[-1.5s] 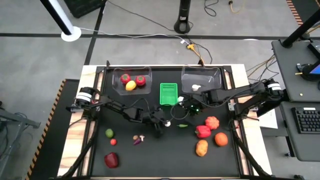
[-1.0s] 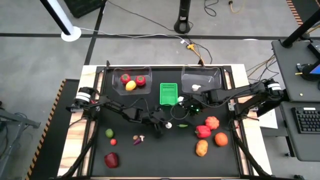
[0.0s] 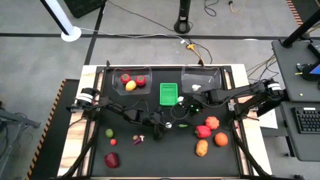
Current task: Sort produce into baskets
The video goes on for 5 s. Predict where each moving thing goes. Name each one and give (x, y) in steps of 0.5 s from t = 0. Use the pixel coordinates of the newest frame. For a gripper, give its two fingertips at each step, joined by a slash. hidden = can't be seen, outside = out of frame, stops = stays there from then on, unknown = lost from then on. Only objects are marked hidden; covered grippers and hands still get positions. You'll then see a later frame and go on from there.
small white garlic bulb: (169, 125) (170, 125) (172, 126) (172, 126) (172, 127) (173, 127) (169, 119) (167, 98) (171, 94) (170, 91) (170, 91)
left gripper: (167, 129)/(170, 121) (169, 130)/(171, 121) (170, 130)/(172, 122) (171, 130)/(173, 123) (172, 130)/(173, 124) (172, 130)/(174, 125) (169, 122)/(170, 117) (167, 100)/(169, 95) (171, 96)/(172, 91) (171, 94)/(171, 87) (149, 110)/(150, 103)
right gripper: (184, 109)/(182, 102) (184, 109)/(182, 102) (184, 109)/(182, 102) (184, 109)/(182, 102) (184, 109)/(182, 102) (184, 109)/(182, 102) (184, 108)/(182, 101) (182, 105)/(182, 98) (182, 105)/(182, 98) (184, 108)/(182, 101) (186, 119)/(183, 113)

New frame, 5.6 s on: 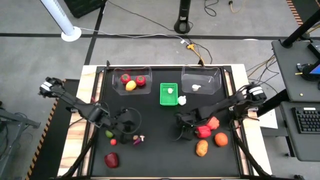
left gripper: (130, 131)/(134, 125) (132, 134)/(136, 128) (133, 136)/(138, 130) (133, 137)/(138, 132) (133, 138)/(138, 133) (133, 139)/(138, 134) (133, 140)/(139, 135) (134, 141)/(139, 136) (134, 141)/(139, 136) (135, 140)/(138, 136) (139, 134)/(142, 131)
right gripper: (182, 129)/(179, 122) (183, 129)/(180, 123) (182, 127)/(181, 124) (178, 117)/(177, 113) (173, 106)/(173, 103) (169, 96)/(169, 92) (169, 97)/(168, 91) (169, 98)/(168, 91) (169, 98)/(168, 91) (169, 98)/(168, 91) (169, 101)/(168, 92)

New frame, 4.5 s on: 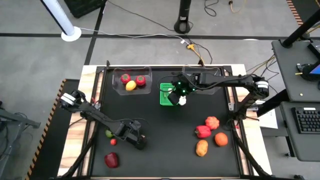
tiny brown potato: hidden hidden (145, 125) (147, 112) (151, 110) (154, 106) (155, 105) (155, 105) (155, 104) (155, 103) (157, 101)
left gripper: (135, 140)/(138, 136) (139, 134)/(142, 131) (143, 128)/(145, 125) (146, 114)/(147, 110) (151, 112)/(152, 108) (154, 108)/(154, 104) (154, 107)/(155, 102) (154, 107)/(155, 102) (154, 106)/(155, 102) (154, 105)/(155, 101) (151, 105)/(152, 98)
right gripper: (169, 98)/(168, 91) (169, 101)/(168, 92) (169, 105)/(168, 94) (165, 115)/(163, 102) (158, 115)/(158, 102) (156, 114)/(156, 102) (156, 113)/(155, 102) (156, 112)/(155, 102) (155, 108)/(156, 101) (156, 106)/(156, 101) (157, 103)/(157, 99)

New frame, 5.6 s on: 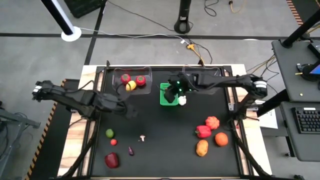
red bell pepper: (203, 132) (203, 132) (203, 132) (203, 132) (203, 132) (203, 132) (203, 132) (203, 132) (196, 118) (203, 83) (206, 77)
left gripper: (135, 116)/(138, 110) (127, 119)/(129, 112) (127, 119)/(130, 113) (131, 121)/(133, 114) stops
right gripper: (166, 97)/(166, 93) (167, 98)/(167, 94) (168, 100)/(167, 93) (180, 105)/(179, 95) (195, 123)/(190, 113) (203, 135)/(198, 124) (205, 137)/(199, 126) (204, 137)/(199, 126) (196, 123)/(194, 112) (199, 87)/(206, 78) (201, 80)/(210, 72)

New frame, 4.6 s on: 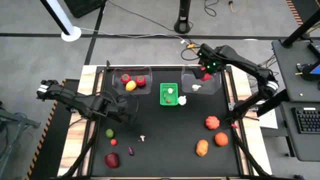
red bell pepper: (205, 74) (206, 78) (205, 82) stops
large white mushroom: (196, 87) (196, 87) (196, 87) (187, 81) stops
left gripper: (133, 121)/(135, 114) (133, 121)/(135, 114) (133, 121)/(135, 114) (136, 124)/(139, 118) (142, 135)/(146, 129) (142, 140)/(146, 133) (142, 140)/(145, 135) (147, 134)/(150, 130) (161, 114)/(163, 110) (170, 97)/(171, 92) (171, 99)/(172, 92)
right gripper: (199, 78)/(209, 69) (201, 82)/(210, 73) (200, 84)/(210, 76) (199, 83)/(211, 75) (199, 80)/(212, 71) stops

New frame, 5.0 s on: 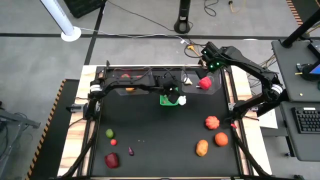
orange ribbed pumpkin: (212, 123) (212, 123) (212, 123) (212, 123) (212, 123) (212, 123) (212, 123) (210, 122) (201, 109) (193, 89) (195, 85)
left gripper: (171, 99)/(172, 92) (164, 97)/(165, 90) (152, 97)/(153, 90) (151, 97)/(152, 90) (151, 98)/(152, 91) (150, 98)/(152, 91) (150, 98)/(151, 91) (149, 99)/(151, 92) (147, 105)/(149, 98) (142, 117)/(145, 110) (132, 130)/(136, 125)
right gripper: (200, 78)/(213, 70) (203, 77)/(214, 67) (204, 92)/(207, 79) (208, 115)/(204, 101) (210, 122)/(205, 110) (212, 125)/(207, 113) (213, 128)/(209, 117) (211, 128)/(207, 117) (202, 115)/(200, 104) (192, 95)/(194, 83) (193, 90)/(198, 80)

